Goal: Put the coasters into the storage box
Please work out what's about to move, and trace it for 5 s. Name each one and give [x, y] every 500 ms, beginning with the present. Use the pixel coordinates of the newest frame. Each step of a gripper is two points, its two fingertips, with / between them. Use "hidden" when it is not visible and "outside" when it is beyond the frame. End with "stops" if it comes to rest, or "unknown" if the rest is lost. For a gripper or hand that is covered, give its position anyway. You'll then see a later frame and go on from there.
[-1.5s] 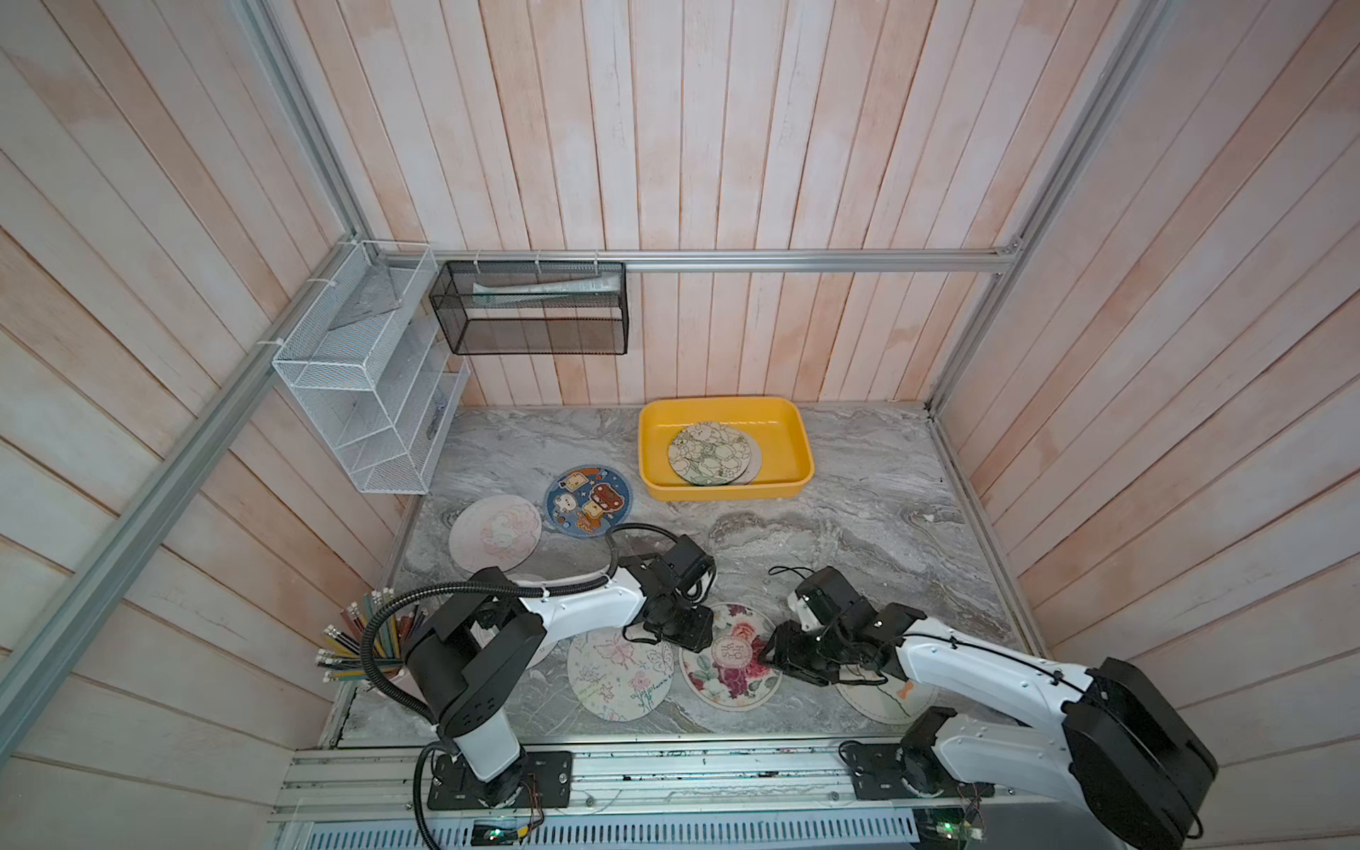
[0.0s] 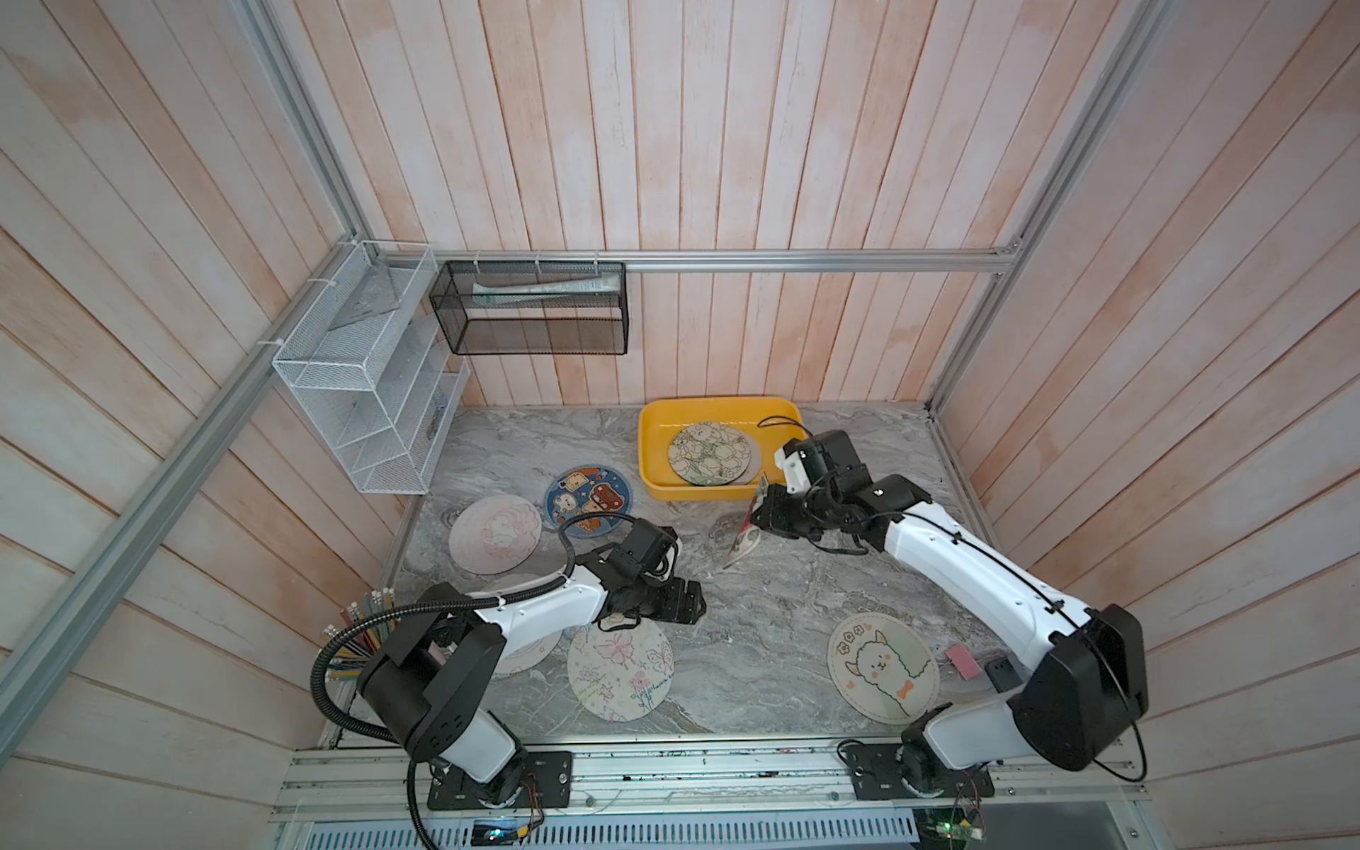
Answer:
red rose-patterned coaster: [746, 535] [733, 503] [720, 470] [713, 451] stops
robot's left gripper: [662, 606]/[704, 610] [660, 604]/[703, 608] [657, 603]/[702, 606] [657, 601]/[702, 603] [657, 601]/[703, 603] [662, 598]/[707, 601] [671, 591]/[716, 595] stops
robot's right gripper: [752, 518]/[754, 518] [728, 419]/[730, 420] [701, 410]/[703, 410] [740, 451]/[759, 457] [751, 459]/[779, 466] [805, 525]/[843, 543] [848, 590]/[896, 624] [887, 635]/[930, 682] [899, 652]/[933, 707] [894, 651]/[927, 705] [881, 649]/[919, 701]

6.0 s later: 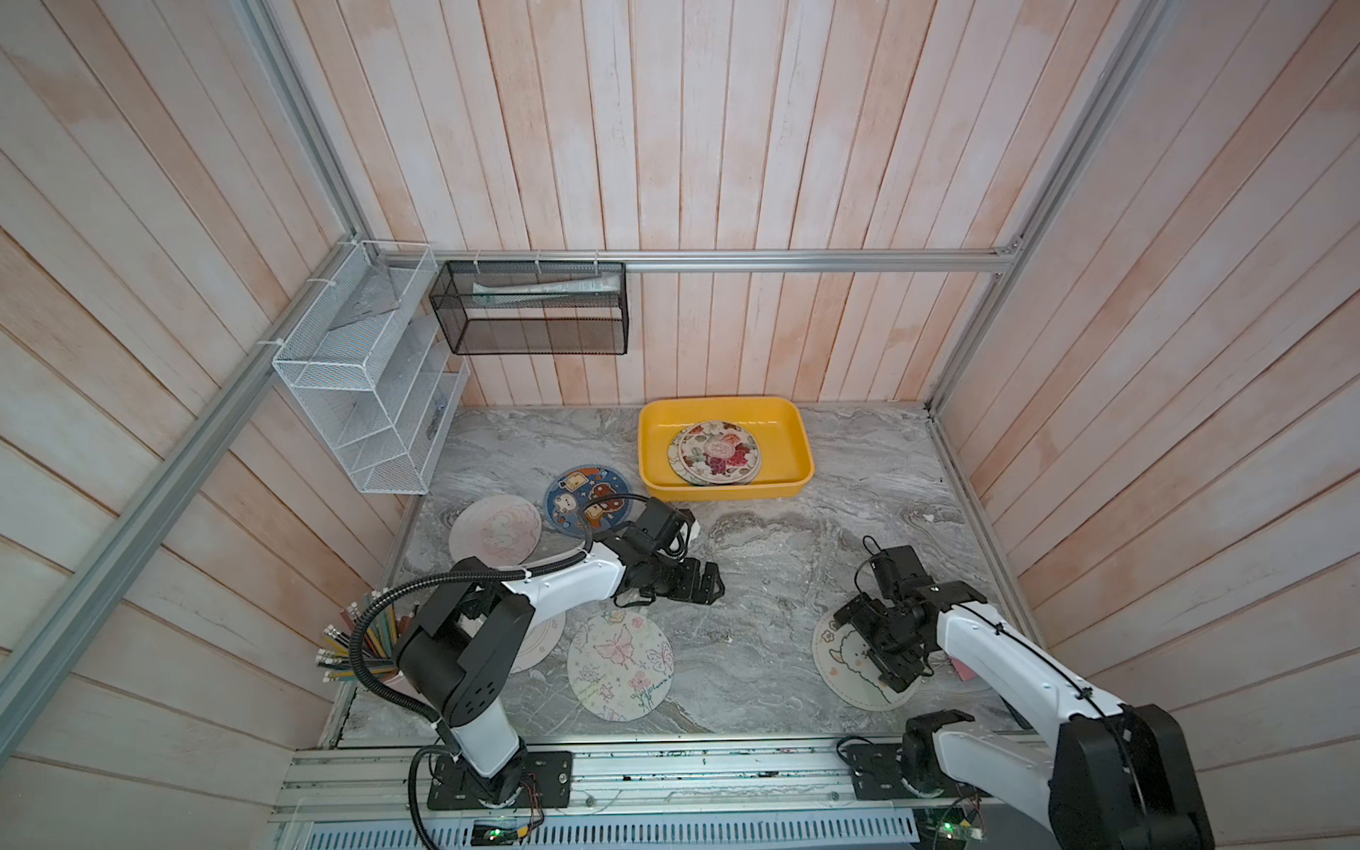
cream alpaca coaster: [867, 657] [865, 657] [865, 657] [865, 654] [830, 607] [818, 587] [795, 588] [769, 593] [756, 596] stops
robot's right gripper: [839, 628]/[877, 675] [842, 637]/[883, 684] [859, 658]/[902, 706] [858, 654]/[895, 706] [829, 606]/[859, 654] [812, 591]/[854, 625] [832, 568]/[878, 591] [790, 560]/[832, 574] [770, 577]/[808, 589] [772, 590]/[803, 602] [772, 591]/[796, 601]

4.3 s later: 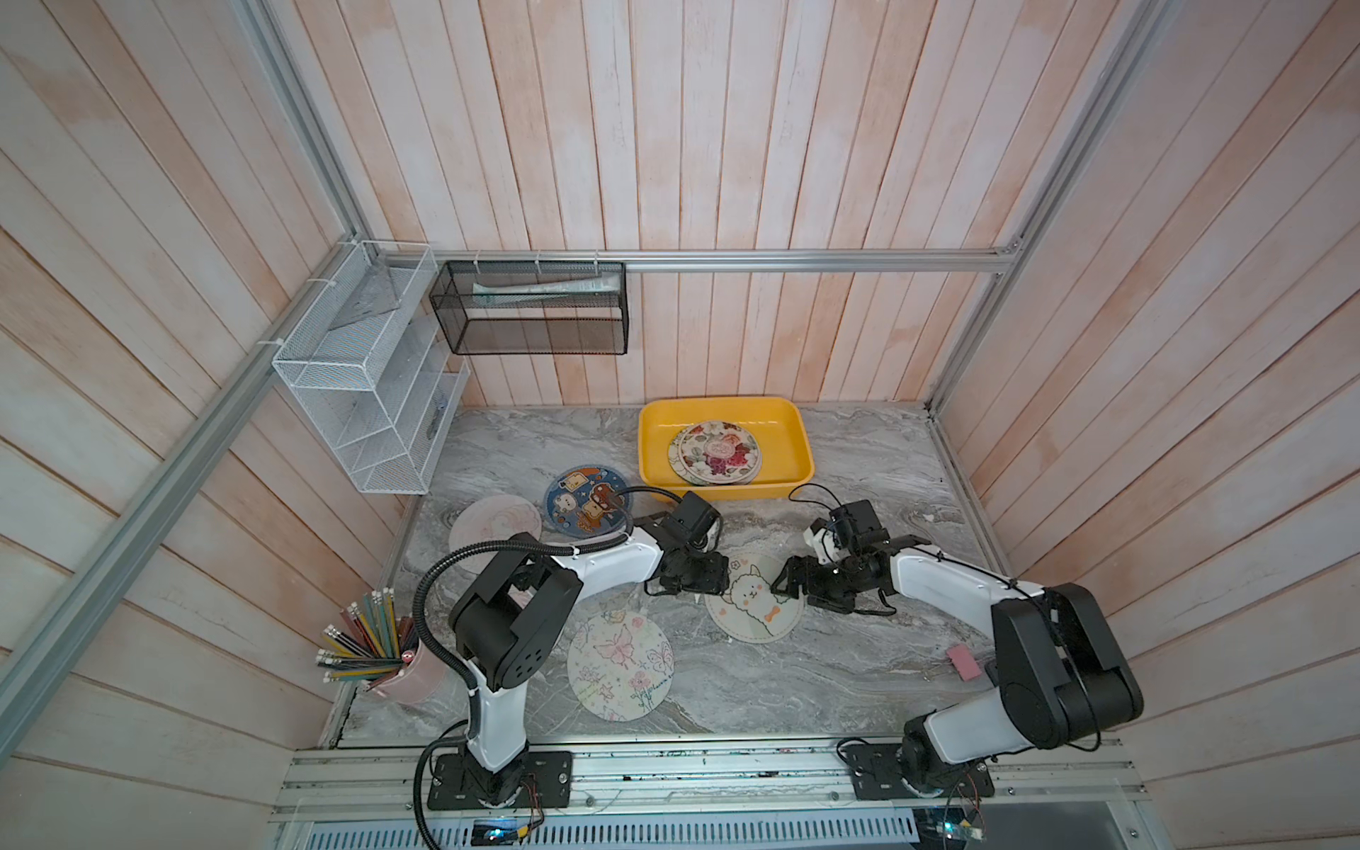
cream alpaca coaster: [752, 597] [748, 595] [749, 596] [752, 573] [760, 482] [727, 418] [704, 443] [714, 453] stops
pastel floral coaster: [620, 665] [620, 665] [620, 665] [620, 665] [620, 665] [620, 665] [620, 665] [620, 665] [620, 665] [626, 663] [666, 661]
robot's left gripper: [697, 582]/[728, 585] [702, 582]/[729, 585] [703, 583]/[728, 586] [694, 584]/[731, 586] [664, 576]/[709, 572] [656, 582]/[701, 577] [640, 585]/[686, 578] [610, 600]/[660, 590] [576, 650]/[627, 632] [571, 666]/[623, 646] [621, 636]/[670, 626]
robot's right gripper: [773, 590]/[807, 602] [771, 590]/[798, 601] [777, 596]/[790, 602] [783, 596]/[784, 597] [767, 486]/[769, 486] [728, 417]/[729, 418] [720, 439]/[721, 439] [736, 445]/[758, 456] [741, 431]/[774, 442] [735, 463]/[770, 473] [725, 520]/[757, 528]

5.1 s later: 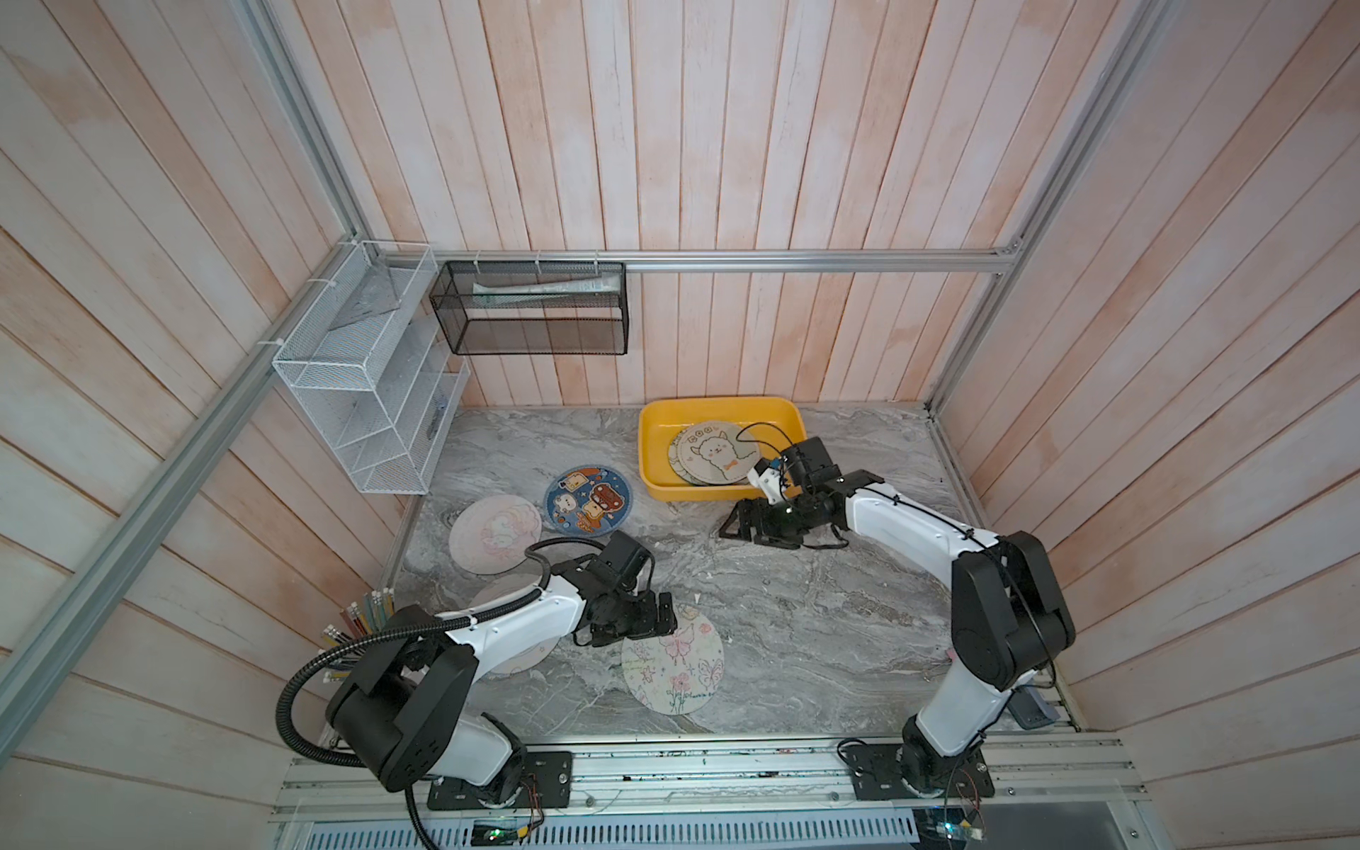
pastel floral coaster: [672, 661] [680, 661] [684, 661] [684, 661] [684, 661] [675, 555] [677, 456] [703, 437] [717, 451] stops
robot's left gripper: [626, 634]/[675, 626] [630, 651]/[675, 650] [634, 652]/[675, 651] [634, 652]/[675, 651] [634, 652]/[676, 651] [611, 637]/[661, 628] [610, 635]/[659, 624] [610, 631]/[659, 620] [610, 622]/[659, 610] [585, 548]/[630, 535] [569, 474]/[596, 466]
robot's right gripper: [720, 534]/[752, 541] [707, 639]/[738, 640] [706, 650]/[735, 650] [706, 654]/[727, 654] [715, 652]/[717, 652] [695, 564]/[696, 564] [682, 449]/[683, 449] [716, 438]/[717, 438] [729, 470]/[751, 477] [741, 445]/[768, 453] [726, 494]/[752, 501]

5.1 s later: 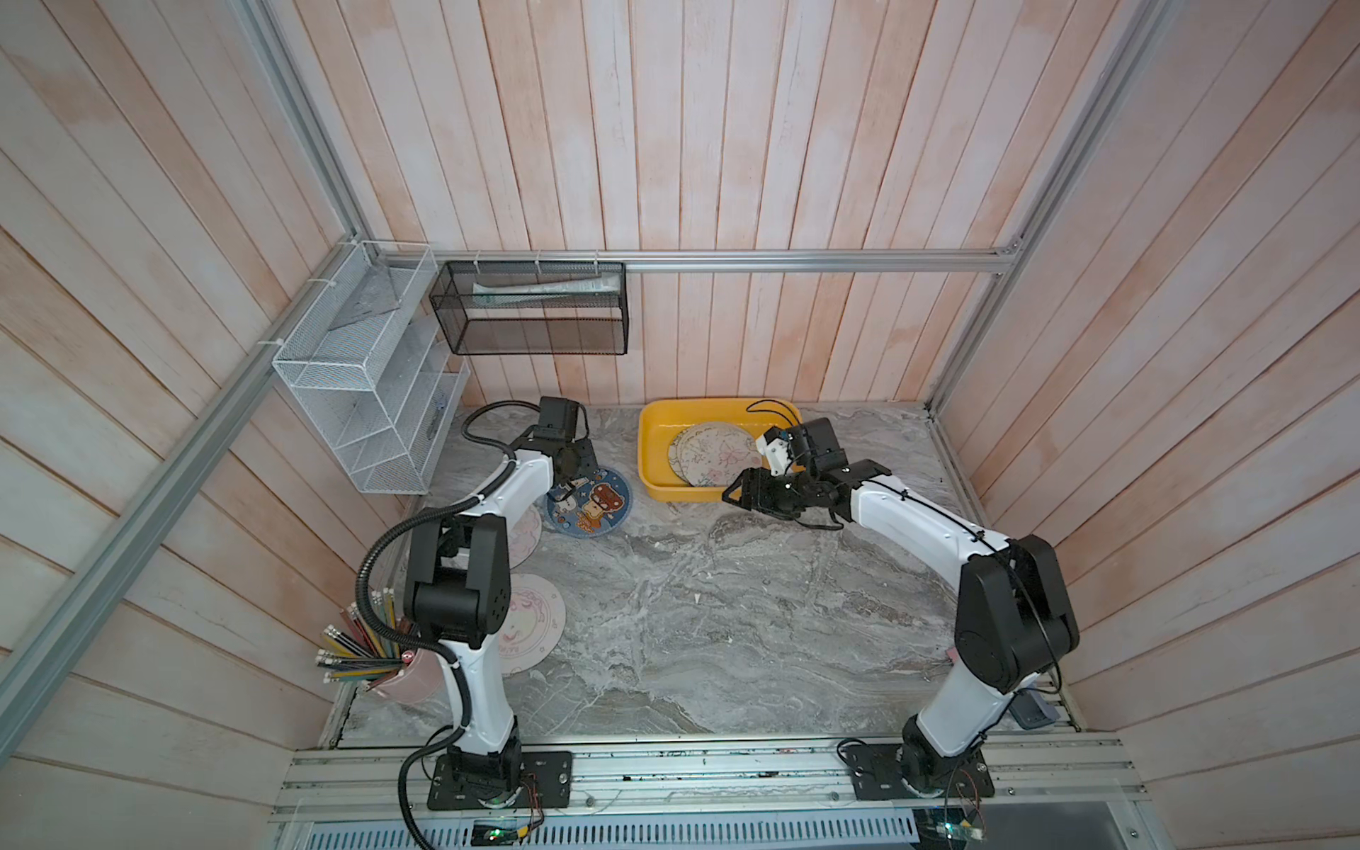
blue cartoon coaster: [587, 499] [587, 499] [587, 501] [598, 519] [628, 563] [649, 596] [655, 597] [668, 596] stops
robot's left gripper: [563, 467]/[589, 460] [551, 459]/[573, 454] [560, 465]/[580, 460] [574, 471]/[594, 468] [602, 514]/[624, 511] [619, 555]/[656, 548] [598, 597]/[637, 587] [622, 604]/[658, 596] [626, 604]/[660, 597] [632, 605]/[657, 599] [643, 610]/[645, 609]
robot's right gripper: [723, 496]/[749, 504] [717, 494]/[742, 501] [713, 494]/[738, 502] [714, 491]/[738, 498] [714, 495]/[739, 503] [702, 520]/[727, 526] [692, 567]/[719, 570] [695, 586]/[721, 588] stops

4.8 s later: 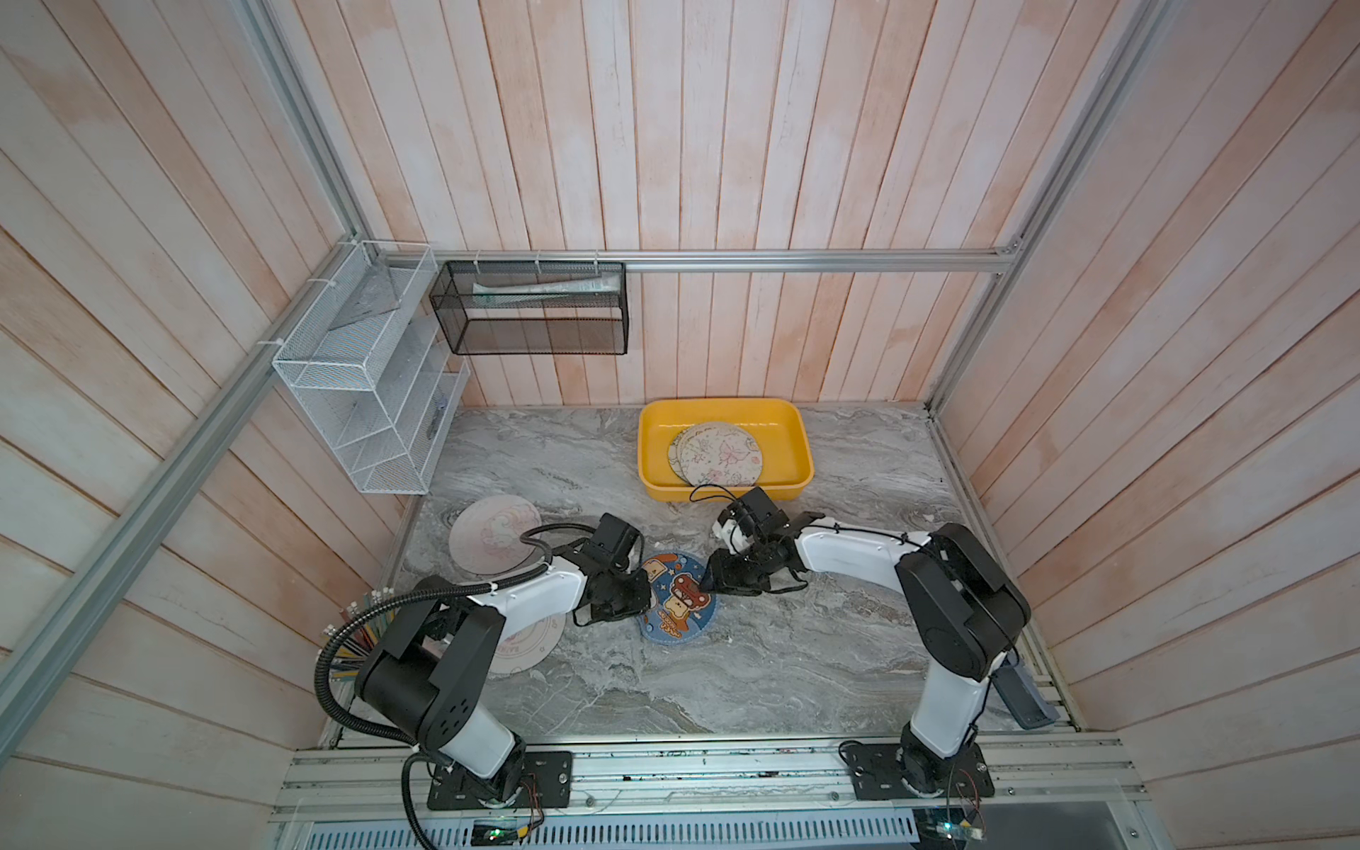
blue cartoon coaster: [676, 595] [678, 586] [701, 482] [739, 438] [714, 436] [698, 450] stops
robot's left gripper: [640, 609]/[649, 606] [652, 589]/[653, 589] [689, 492]/[691, 492] [730, 446]/[731, 446] [710, 443]/[711, 443] [666, 468]/[700, 460] [593, 451]/[638, 441] [493, 512]/[539, 496] [471, 528]/[509, 509] [481, 541]/[517, 519] [485, 562]/[522, 533]
robot's right gripper: [700, 589]/[720, 591] [708, 597]/[732, 601] [722, 583]/[746, 591] [732, 567]/[755, 576] [736, 564]/[760, 575] [736, 564]/[760, 575] [736, 564]/[759, 575] [734, 563]/[758, 574] stops

